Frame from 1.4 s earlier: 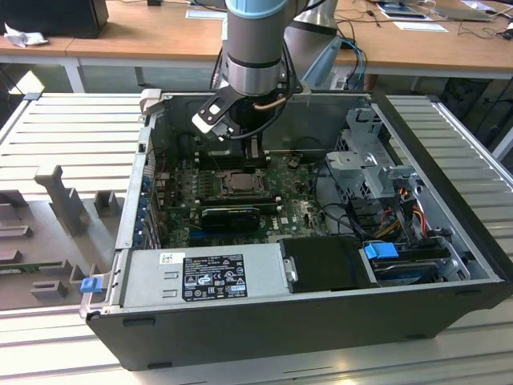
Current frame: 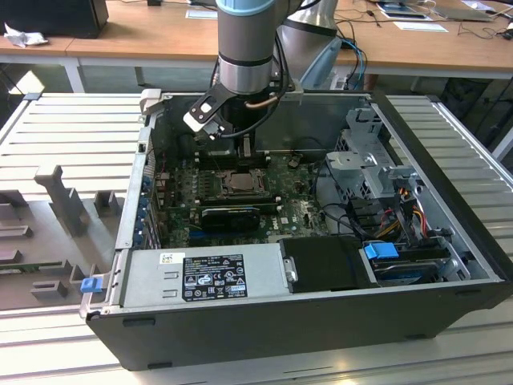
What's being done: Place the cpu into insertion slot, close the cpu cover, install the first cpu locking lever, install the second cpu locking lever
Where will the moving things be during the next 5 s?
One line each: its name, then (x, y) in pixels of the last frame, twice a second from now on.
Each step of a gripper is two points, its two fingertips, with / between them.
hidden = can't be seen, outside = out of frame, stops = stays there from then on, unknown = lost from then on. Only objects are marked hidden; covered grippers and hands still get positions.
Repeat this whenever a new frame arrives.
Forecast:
gripper: (243, 172)/(243, 172) (243, 172)/(243, 171) (243, 171)/(243, 171) (243, 169)/(243, 169) (243, 167)/(243, 167) (243, 166)/(243, 166) (243, 164)/(243, 163) (243, 161)/(243, 160) (244, 152)/(244, 152) stops

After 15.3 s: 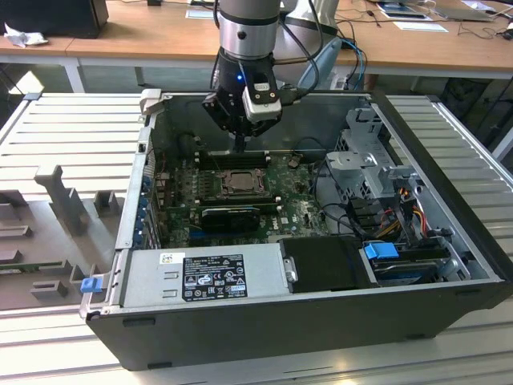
gripper: (240, 151)/(240, 151) (241, 151)/(241, 151) (242, 151)/(242, 151) (243, 151)/(243, 151) (238, 152)/(237, 152) (232, 153)/(232, 153) (227, 153)/(227, 153) (221, 153)/(221, 153) (213, 156)/(213, 156) (206, 158)/(206, 158) (203, 160)/(202, 160)

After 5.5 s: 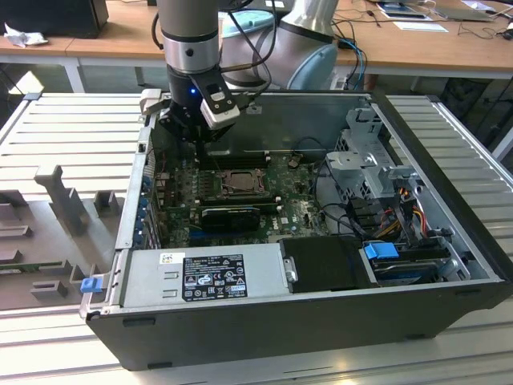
metal cpu locking lever: (213, 160) (213, 160) (214, 160) (216, 160) (218, 160) (220, 160) (222, 160) (227, 161) (233, 162) (237, 163) (237, 163)
gripper: (202, 158)/(201, 158) (201, 155)/(201, 155) (202, 154)/(201, 154) (206, 154)/(206, 154) (209, 154)/(209, 154) (213, 154)/(213, 154) (217, 154)/(217, 154) (222, 155)/(222, 155) (226, 155)/(226, 155) (229, 157)/(229, 157) (231, 156)/(231, 156)

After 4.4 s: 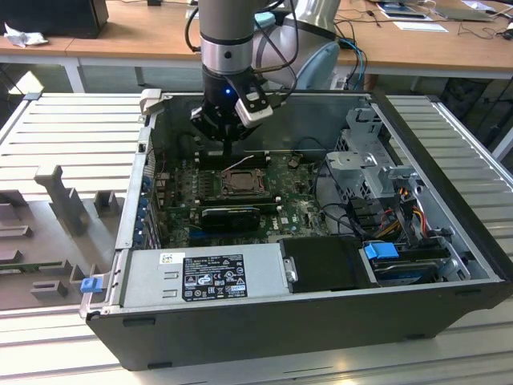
gripper: (228, 156)/(228, 156) (231, 156)/(230, 156) (233, 159)/(233, 160) (235, 161)/(234, 161) (235, 161)/(235, 161) (236, 160)/(235, 160) (239, 160)/(238, 160) (242, 159)/(241, 159) (245, 161)/(245, 161) stops

